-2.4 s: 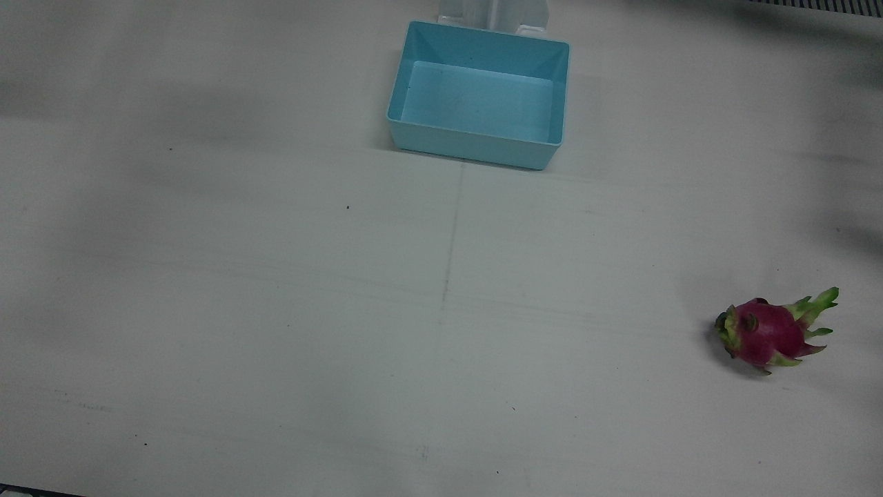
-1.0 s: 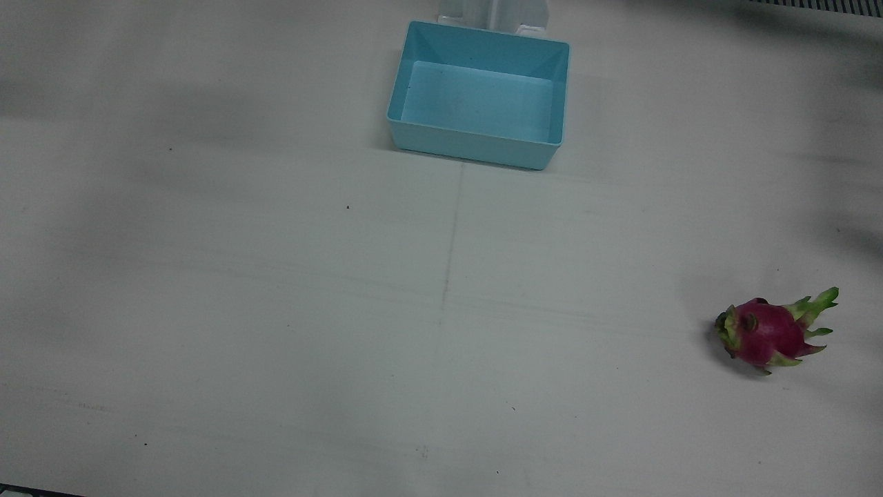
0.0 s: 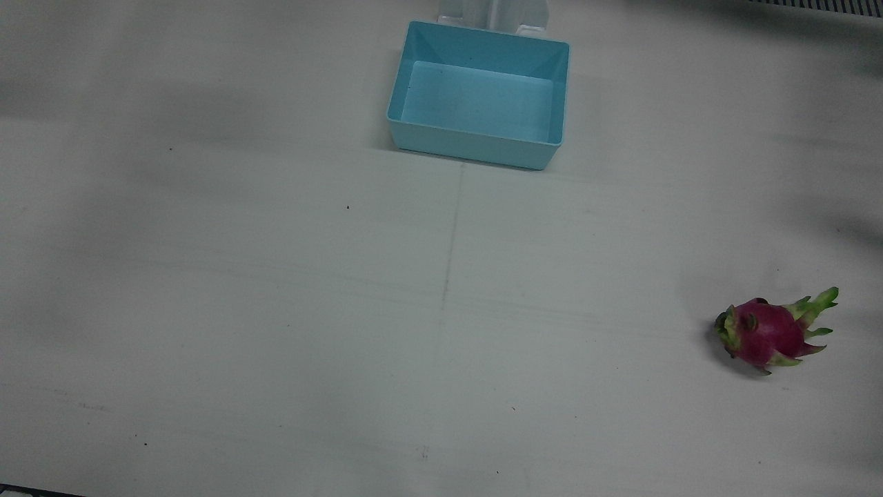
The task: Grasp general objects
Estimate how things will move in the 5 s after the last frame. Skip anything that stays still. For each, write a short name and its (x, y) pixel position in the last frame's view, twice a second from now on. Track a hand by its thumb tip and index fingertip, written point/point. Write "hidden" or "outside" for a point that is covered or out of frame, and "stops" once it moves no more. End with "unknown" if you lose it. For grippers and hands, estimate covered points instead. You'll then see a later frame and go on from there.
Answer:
pink dragon fruit: (768, 333) (768, 333) (768, 333) (768, 333) (768, 333) (768, 333) (768, 333) (770, 330) (773, 327) (773, 323) (760, 309)
white robot hand: outside outside outside outside outside (804, 312)/(759, 393) (788, 308)/(736, 375) (781, 304)/(732, 360) (776, 300)/(734, 345) (771, 295)/(735, 330) (762, 282)/(723, 315)

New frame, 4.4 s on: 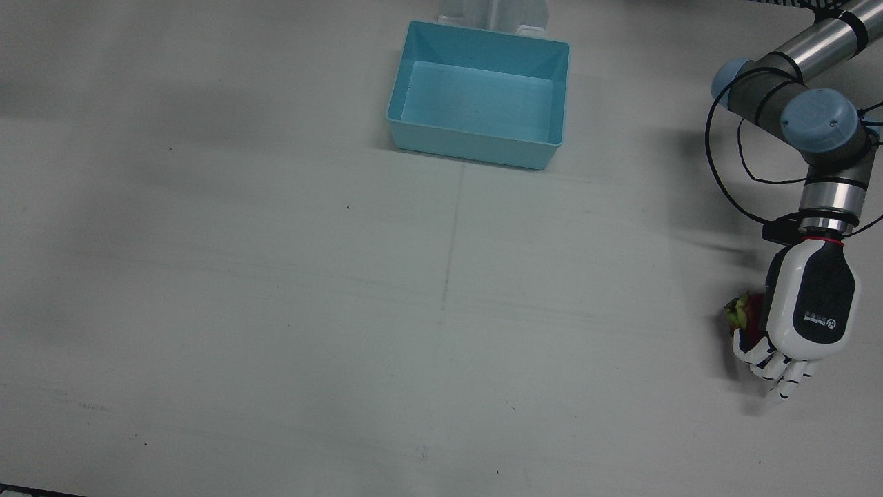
pink dragon fruit: (775, 324) (762, 311) (749, 298) (703, 250) (650, 195) (587, 128) (523, 62) (483, 40) (468, 66) (454, 92) (449, 94)
white robot hand: (773, 297)/(737, 333) (763, 284)/(725, 317) (754, 270)/(713, 301) (716, 226)/(668, 240) (669, 175)/(616, 174) (609, 111)/(557, 107) (549, 47)/(497, 40) (517, 15)/(465, 5) (517, 17)/(462, 4) (517, 19)/(458, 3) (623, 135)/(561, 115)

